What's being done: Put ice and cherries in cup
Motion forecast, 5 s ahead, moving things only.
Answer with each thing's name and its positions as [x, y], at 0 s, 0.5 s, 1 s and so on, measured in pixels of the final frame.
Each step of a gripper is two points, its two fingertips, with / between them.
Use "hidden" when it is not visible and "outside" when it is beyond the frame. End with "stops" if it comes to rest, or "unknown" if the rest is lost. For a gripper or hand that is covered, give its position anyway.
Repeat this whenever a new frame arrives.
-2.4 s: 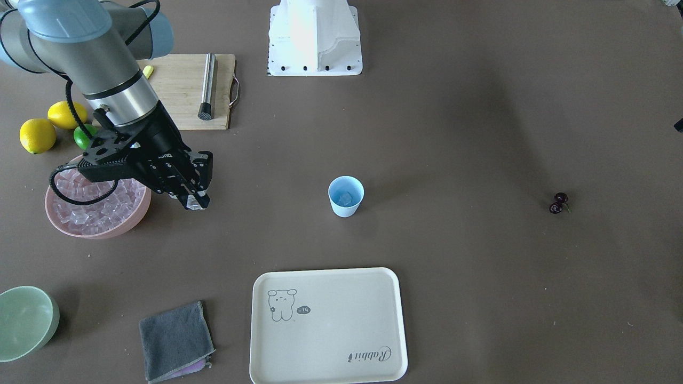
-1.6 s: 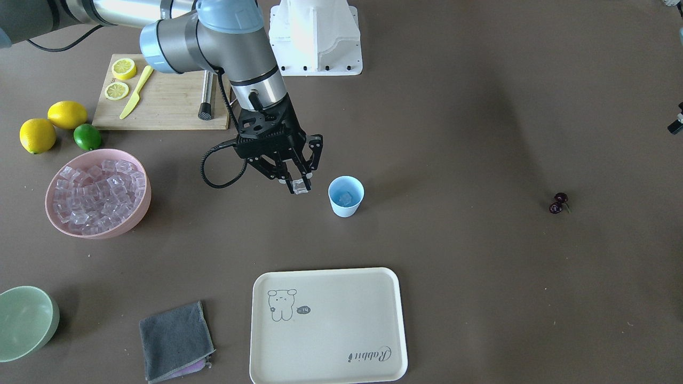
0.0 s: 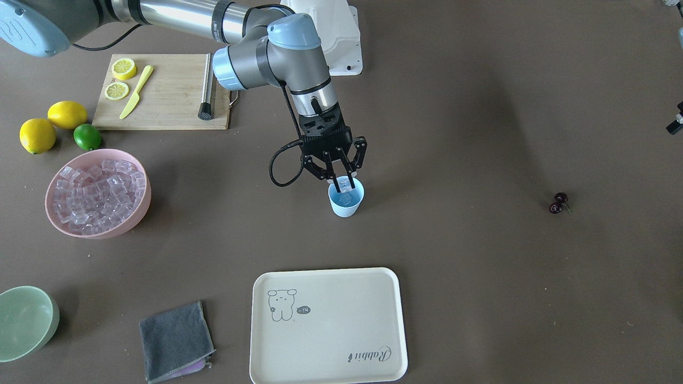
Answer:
clear ice cube: [345, 185] [345, 193] [346, 199] stops
robot's left gripper: outside/[671, 132] outside/[671, 133] outside/[672, 133] outside/[676, 141] outside/[678, 153] outside/[656, 164] [652, 185]/[615, 171] [611, 188]/[574, 173] [598, 201]/[562, 184] [586, 217]/[552, 201] [573, 217]/[543, 202]
robot's right gripper: [353, 188]/[341, 191] [358, 193]/[343, 198] [355, 201]/[314, 213] [294, 208]/[251, 221] [199, 185]/[151, 198] [109, 184]/[57, 196] outside outside outside stops

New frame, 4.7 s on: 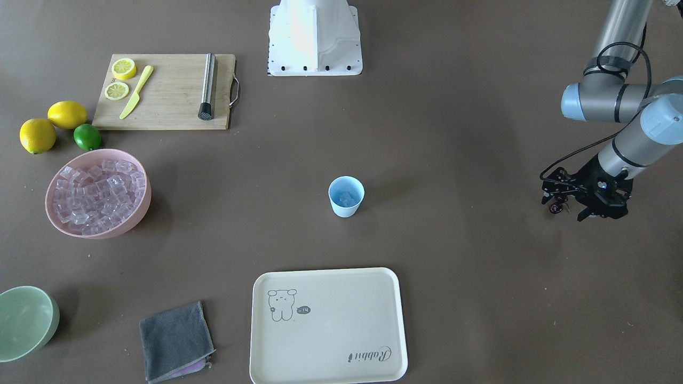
pair of dark cherries: [558, 203] [558, 203] [558, 203] [554, 201] [549, 200] [533, 197] [465, 186] [405, 178] [382, 183] [358, 189] [347, 192]
robot's left gripper: [578, 218]/[545, 202] [572, 216]/[543, 202] [569, 215]/[546, 203] [561, 212]/[552, 208] [559, 211]/[552, 207] [543, 204]/[536, 199] [488, 194]/[482, 190] [400, 183]/[395, 178] [359, 183]/[354, 180] [351, 192]/[345, 188] [353, 198]/[341, 190]

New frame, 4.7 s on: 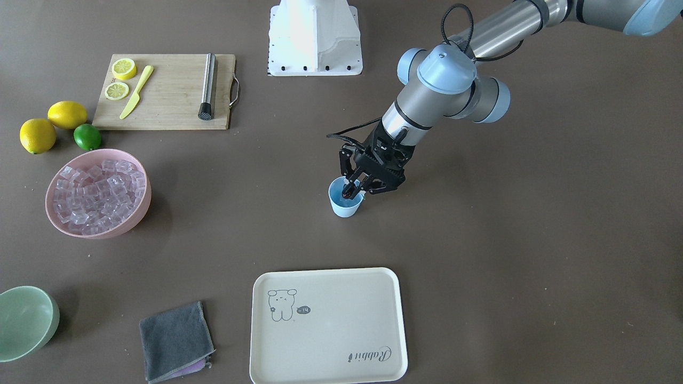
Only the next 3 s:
robot's left gripper: [351, 195]/[345, 192] [363, 201]/[340, 185] [437, 200]/[400, 178] [548, 204]/[509, 189] [678, 189]/[636, 181] outside outside

